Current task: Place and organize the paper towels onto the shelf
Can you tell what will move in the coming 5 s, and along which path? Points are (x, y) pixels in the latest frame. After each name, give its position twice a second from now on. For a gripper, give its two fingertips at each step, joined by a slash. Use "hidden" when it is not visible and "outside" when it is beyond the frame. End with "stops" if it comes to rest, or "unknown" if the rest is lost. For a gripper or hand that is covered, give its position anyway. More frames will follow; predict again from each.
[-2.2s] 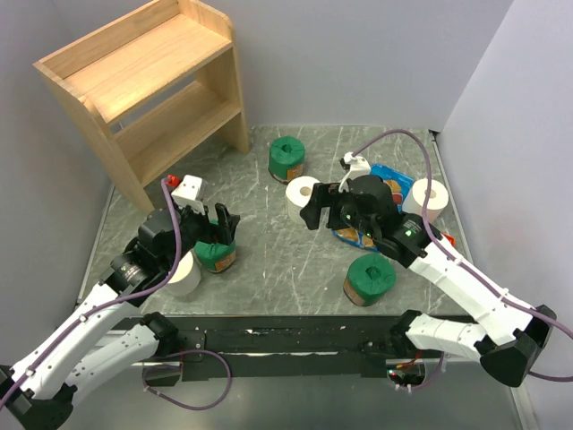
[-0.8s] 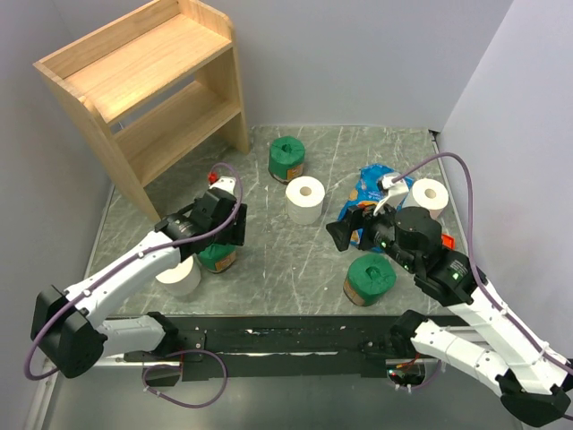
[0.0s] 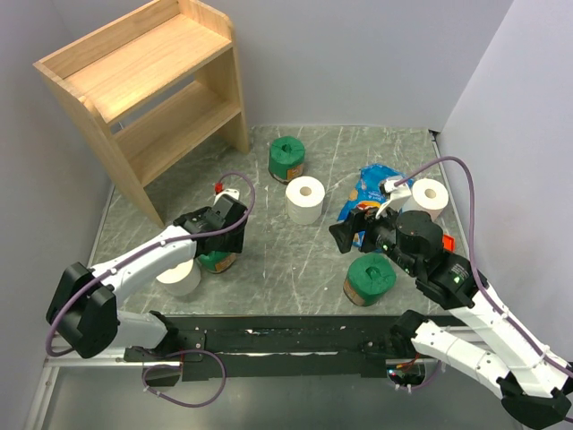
green wrapped paper roll: (215, 251) (215, 253) (213, 225) (202, 176) hidden (144, 72) (123, 66) (111, 63) (102, 61) (91, 57) (92, 52)
robot's left gripper: (214, 242)/(235, 245) (219, 243)/(232, 244) (218, 218)/(231, 220) (204, 156)/(219, 158) (179, 102)/(196, 105) (163, 77)/(180, 81) (142, 64)/(160, 66) (127, 61)/(144, 62) (108, 58)/(142, 59) (89, 43)/(131, 41) (89, 41)/(132, 39)

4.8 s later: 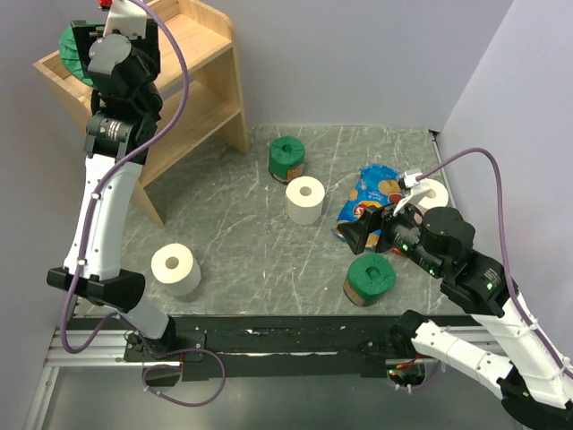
green wrapped paper roll: (369, 279) (369, 279) (369, 279) (369, 279) (369, 279) (369, 279) (351, 274) (306, 263) (269, 259) stops
robot's left gripper: (90, 42)/(133, 40) (100, 47)/(143, 45) (156, 129)/(194, 137) (210, 198)/(236, 205) (214, 200)/(240, 208) (214, 200)/(240, 208) (211, 200)/(238, 207) (194, 194)/(224, 199) (188, 193)/(219, 196) (210, 203)/(240, 211) (267, 230)/(293, 249)
robot's right gripper: (339, 224)/(368, 214) (338, 223)/(367, 213) (331, 216)/(363, 211) (352, 232)/(378, 240) (353, 256)/(376, 266) (352, 262)/(372, 270) (346, 264)/(359, 266) (294, 259)/(304, 254) (259, 256)/(275, 244) (288, 253)/(306, 241) (331, 259)/(352, 253)

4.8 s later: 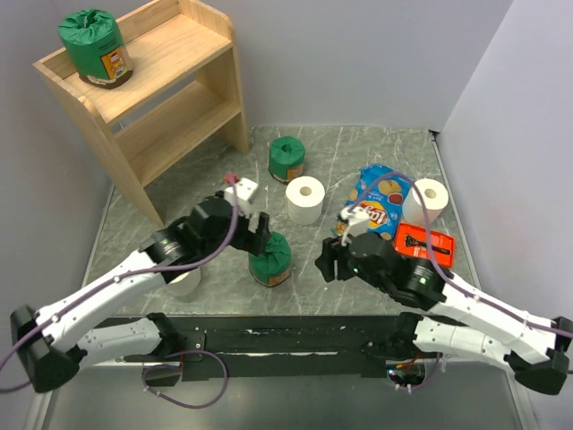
green wrapped paper roll: (269, 259) (269, 259) (269, 259) (269, 259) (269, 259) (259, 224) (225, 143) (188, 71) (172, 43) (159, 38) (147, 40)
robot's left gripper: (243, 220)/(271, 235) (276, 242)/(299, 260) (273, 249)/(296, 266) (273, 257)/(289, 269) (275, 258)/(287, 267) (268, 247)/(278, 254) (247, 152)/(261, 158) (196, 66)/(213, 70) (191, 43)/(205, 47) (171, 35)/(185, 39) (168, 40)/(182, 43)
robot's right gripper: (317, 261)/(336, 253) (348, 260)/(369, 256) (352, 260)/(373, 257) (352, 260)/(373, 257) (352, 260)/(373, 257) (352, 260)/(374, 257) stops

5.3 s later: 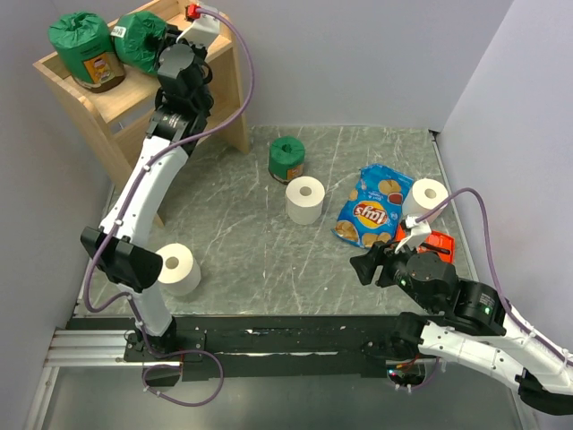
robot's left gripper: (158, 41)/(172, 44) (154, 42)/(169, 46) (155, 42)/(174, 47) (146, 31)/(181, 40) (141, 26)/(176, 34) (140, 19)/(177, 28) (187, 43)/(231, 57) (196, 155)/(231, 168) (203, 204)/(234, 215) (194, 200)/(226, 209) (194, 200)/(226, 209)
robot's right gripper: (351, 258)/(374, 254) (351, 258)/(374, 254) (351, 258)/(373, 253) (351, 257)/(374, 253) (353, 257)/(376, 253) (356, 257)/(380, 253) (346, 250)/(370, 246) (335, 193)/(360, 196) (319, 154)/(342, 160) (300, 145)/(321, 152) (291, 141)/(311, 148)

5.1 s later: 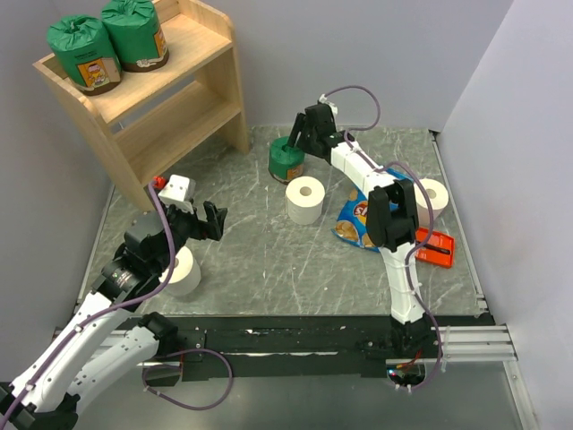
green wrapped paper roll: (286, 159) (286, 159) (280, 163) (248, 198) (247, 224) (249, 228) (249, 228) (249, 228) (249, 228) (249, 228) (246, 218)
robot's left gripper: (194, 200)/(226, 209) (194, 200)/(226, 209) (190, 199)/(223, 207) (182, 197)/(216, 203) (183, 198)/(216, 203) (192, 199)/(224, 206) (232, 204)/(261, 216) (254, 214)/(278, 229) (252, 220)/(272, 234) (254, 224)/(266, 233) (251, 223)/(260, 231)
robot's right gripper: (290, 142)/(310, 149) (291, 150)/(307, 156) (286, 153)/(298, 157) (250, 186)/(262, 185) (252, 218)/(267, 215) (261, 206)/(286, 202) (316, 239)/(344, 233) (338, 241)/(366, 236) (344, 241)/(372, 237) stops

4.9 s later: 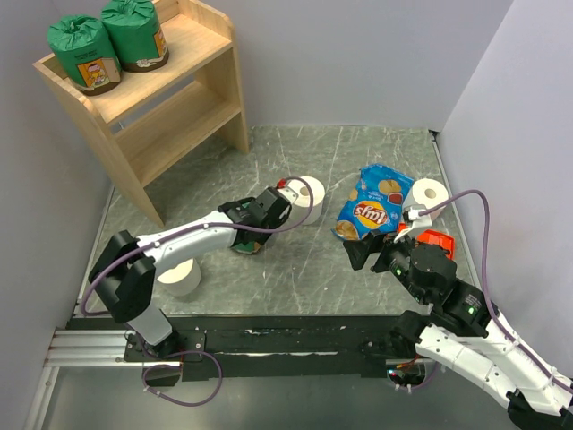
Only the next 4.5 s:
green wrapped paper roll: (247, 228) (236, 147) (231, 75) (216, 48) (193, 28) (191, 28) (183, 25) (179, 21) stops
robot's left gripper: (251, 225)/(261, 232) (249, 151)/(261, 159) (245, 79)/(257, 88) (223, 47)/(235, 56) (208, 31)/(220, 39) (201, 29)/(215, 38) (185, 17)/(213, 33) (180, 4)/(212, 20) outside/(207, 10) outside
robot's right gripper: (345, 241)/(374, 237) (343, 241)/(372, 236) (353, 237)/(383, 233) (358, 241)/(388, 236) (362, 236)/(392, 231) (361, 235)/(391, 230) (364, 233)/(395, 227) (367, 235)/(397, 228) (369, 233)/(399, 226) (358, 235)/(388, 227)

